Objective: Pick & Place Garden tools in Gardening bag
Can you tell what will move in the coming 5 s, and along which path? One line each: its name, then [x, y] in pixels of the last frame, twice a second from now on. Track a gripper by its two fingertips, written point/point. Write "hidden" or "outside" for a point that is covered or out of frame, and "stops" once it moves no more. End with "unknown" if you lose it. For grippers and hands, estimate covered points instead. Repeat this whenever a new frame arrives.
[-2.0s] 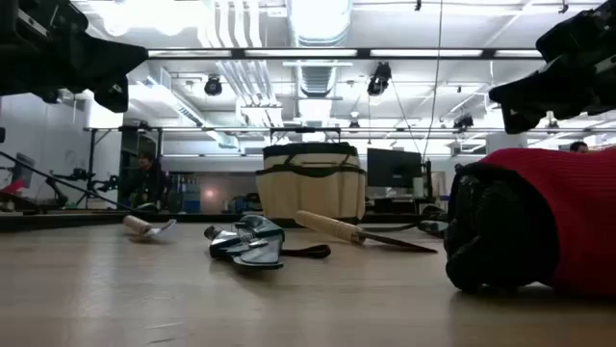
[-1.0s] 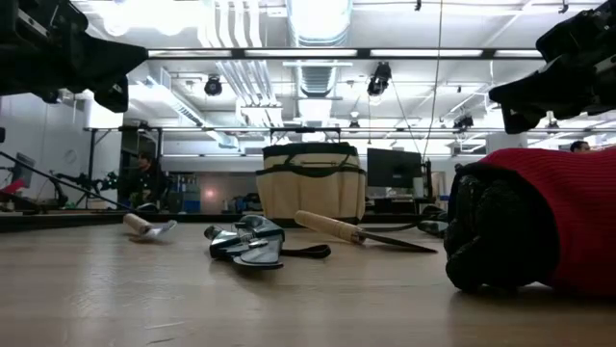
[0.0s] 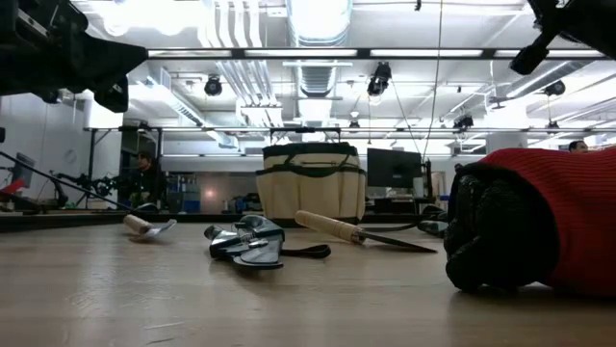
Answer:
rolled red and black gloves: [547, 222] [547, 222] [547, 222] [547, 222] [546, 220] [545, 219] [522, 198] [499, 178] [446, 144] [349, 91] [318, 77]
robot's right gripper: outside outside [448, 12]/[448, 12] outside/[478, 7] [591, 61]/[539, 107] outside/[582, 206] [610, 183]/[591, 192] [552, 145]/[551, 146] [472, 120]/[471, 120] [377, 76]/[377, 77] [325, 39]/[325, 39]

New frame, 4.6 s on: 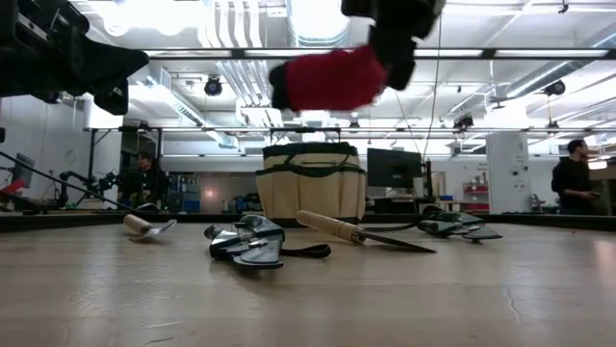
rolled red and black gloves: [329, 80] [315, 76] [306, 76] [315, 85] [313, 88] [311, 102] [308, 117] hidden hidden hidden hidden
robot's right gripper: [362, 64]/[362, 64] [322, 39]/[322, 40] [328, 69]/[328, 70] [333, 82]/[334, 82] [326, 92]/[327, 93] [323, 110]/[323, 110] [323, 110]/[324, 110] [323, 106]/[329, 109] [350, 108]/[352, 117] [377, 156]/[375, 162] [368, 191]/[369, 193]

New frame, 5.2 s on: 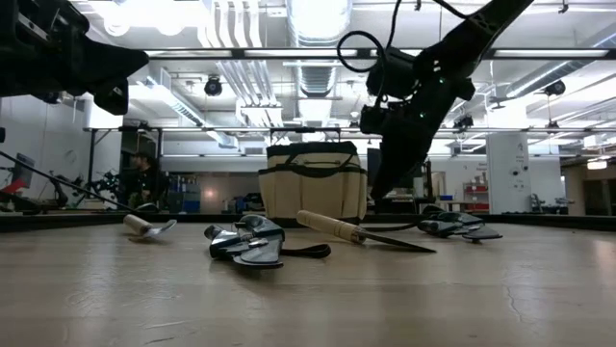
pruning shears with wrist strap: [455, 227] [455, 227] [455, 227] [455, 227] [455, 227] [406, 209] [368, 168] [349, 144] [356, 120] [372, 110] [377, 123]
robot's right gripper: [373, 197]/[374, 199] [372, 204]/[374, 206] [378, 230]/[379, 230] [384, 241]/[384, 241] [364, 206]/[364, 206] [331, 137]/[331, 137] [333, 74]/[333, 74] [349, 42]/[349, 42] [364, 25]/[364, 25] [371, 27]/[371, 27] [375, 42]/[375, 42]

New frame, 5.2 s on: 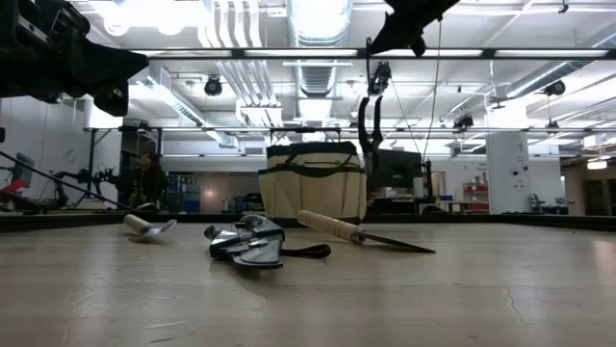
pruning shears with wrist strap: [371, 138] [372, 182] [360, 227] [358, 227] [358, 227] [358, 227] [358, 227] [358, 227] [349, 208] [303, 147] [368, 91]
robot's right gripper: [368, 52]/[368, 52] [360, 35]/[360, 35] [368, 45]/[368, 45] [346, 63]/[342, 70] [339, 160]/[326, 163] [327, 218]/[316, 217] [324, 238]/[314, 235] [321, 237]/[321, 237] [294, 147]/[294, 147] [306, 52]/[306, 52] [342, 7]/[342, 7]

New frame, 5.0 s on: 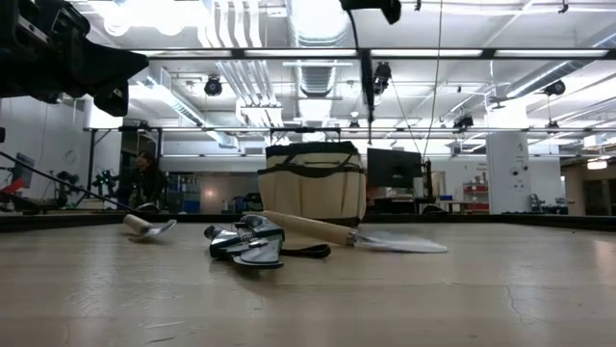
pruning shears with wrist strap: [368, 91] [368, 102] [365, 123] [357, 126] [356, 130] [361, 137] [359, 151] [357, 164] [355, 166] [355, 175] [356, 174]
robot's right gripper: [342, 7]/[342, 7] [357, 26]/[357, 26] [352, 54]/[352, 54] [342, 51]/[342, 51] [346, 57]/[346, 57] [345, 64]/[345, 64] [341, 77]/[341, 77] [335, 87]/[335, 87] [330, 89]/[330, 89] [333, 114]/[333, 114] [334, 97]/[334, 97]

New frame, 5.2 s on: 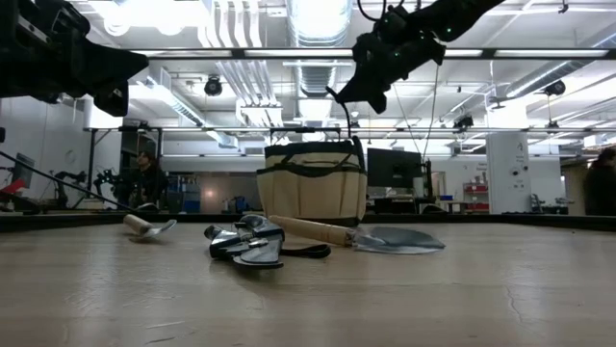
robot's left gripper: [148, 67]/[147, 66] [148, 67]/[147, 66] [148, 67]/[147, 66] [148, 67]/[147, 66] [152, 45]/[152, 44] [128, 26]/[127, 24] [181, 28]/[181, 26] outside [319, 16]/outside [346, 71]/[346, 34] [335, 184]/[334, 168]
robot's right gripper: [336, 99]/[336, 100] [339, 81]/[342, 92] [340, 24]/[338, 42] [344, 26]/[341, 43] [348, 19]/[346, 27] [351, 11]/[350, 18] [356, 16]/[355, 21] outside outside outside outside

